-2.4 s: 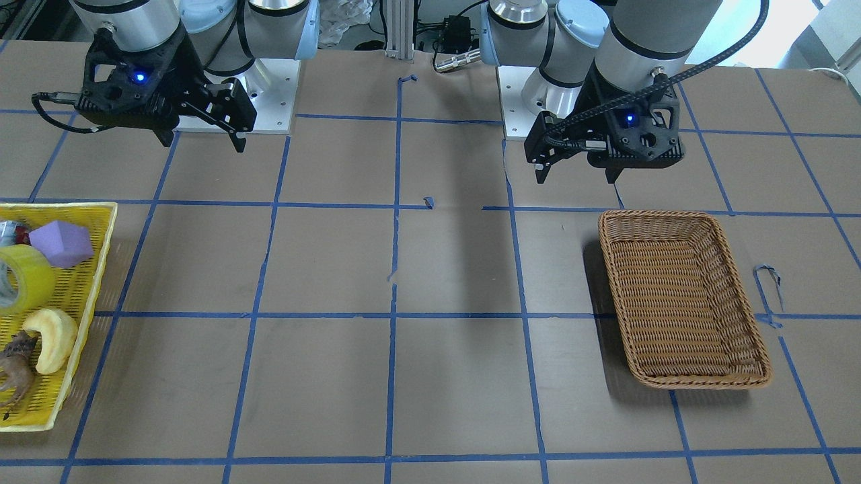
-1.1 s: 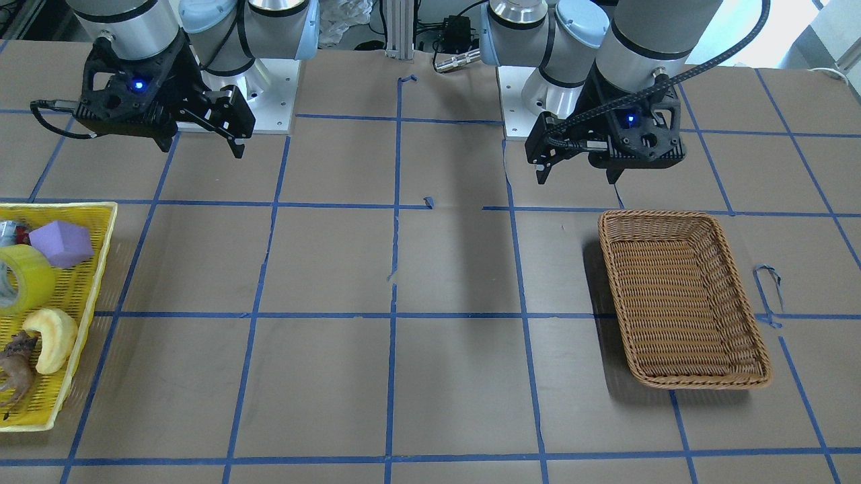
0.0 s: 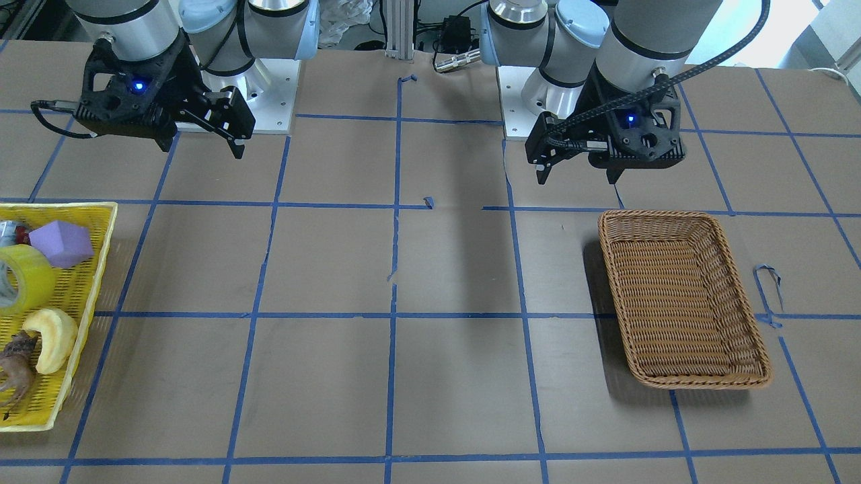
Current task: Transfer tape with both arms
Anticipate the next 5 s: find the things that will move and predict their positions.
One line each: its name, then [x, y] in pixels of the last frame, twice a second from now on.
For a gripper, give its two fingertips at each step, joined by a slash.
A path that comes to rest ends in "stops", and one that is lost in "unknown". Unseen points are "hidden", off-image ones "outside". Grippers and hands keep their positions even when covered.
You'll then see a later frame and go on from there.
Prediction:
yellow tape roll: [22, 278] [22, 278] [22, 278] [22, 278] [22, 278] [16, 277] [8, 276] [32, 278] [136, 286] [240, 295] [329, 301]
robot's right gripper: [238, 153]/[172, 147] [231, 159]/[165, 154] [119, 195]/[54, 199] [25, 242]/outside [33, 259]/outside [45, 270]/outside [43, 274]/[29, 277] [12, 261]/outside [113, 267]/[97, 269] [271, 281]/[257, 281] [374, 297]/[361, 294]

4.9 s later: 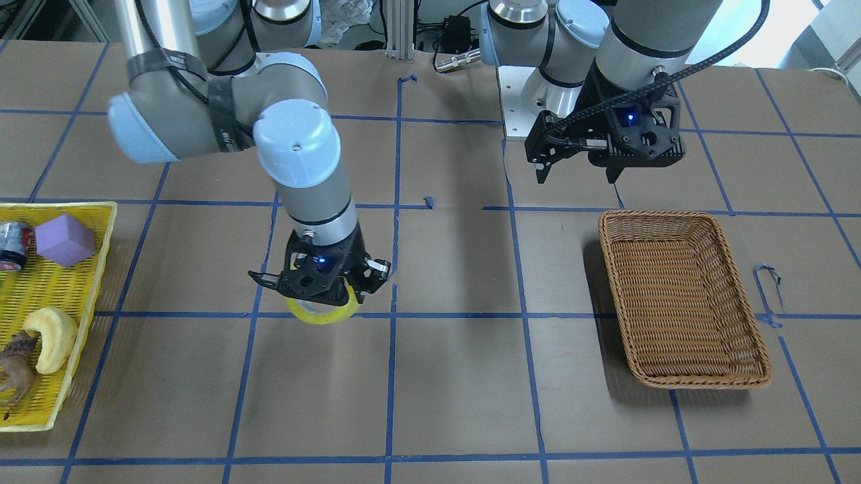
yellow tape roll: [323, 301] [356, 298] [389, 296] [406, 292] [406, 287] [404, 287] [401, 288] [398, 289] [482, 291] [565, 294] [623, 292]
robot's left gripper: [605, 179]/[542, 180] [605, 179]/[542, 180] [605, 179]/[542, 180] [604, 181]/[541, 181] [555, 205]/[499, 212] [477, 245]/[434, 262] [444, 263]/[407, 284] [428, 274]/[411, 283] [459, 287]/[448, 291] [585, 287]/[573, 288] [694, 284]/[682, 283]
robot's right gripper: [357, 295]/[344, 293] [420, 298]/[409, 294] [431, 297]/[413, 292] [414, 291]/[363, 278] [292, 280]/[232, 272] [233, 234]/[166, 231] [196, 217]/[127, 212] [189, 186]/[120, 182] stops

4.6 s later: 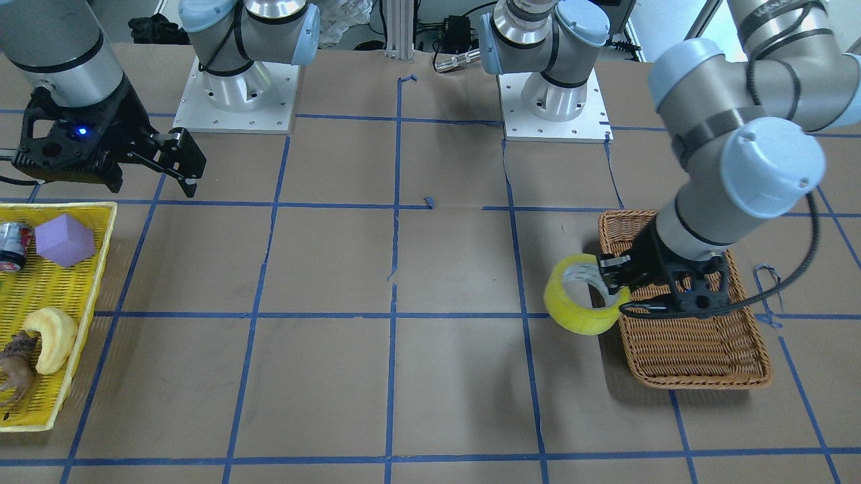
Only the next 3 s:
yellow tape roll: [585, 294] [635, 291] [668, 291] [666, 296] stops
robot's left gripper: [621, 288]/[608, 288] [699, 285]/[687, 283] [704, 286]/[685, 284] [722, 265]/[669, 262] [665, 210]/[599, 212] [607, 195]/[538, 195] [600, 195]/[530, 194]
robot's right gripper: [190, 191]/[122, 187] [193, 190]/[125, 186] [211, 188]/[143, 185] [207, 186]/[139, 182] [219, 167]/[151, 167] stops

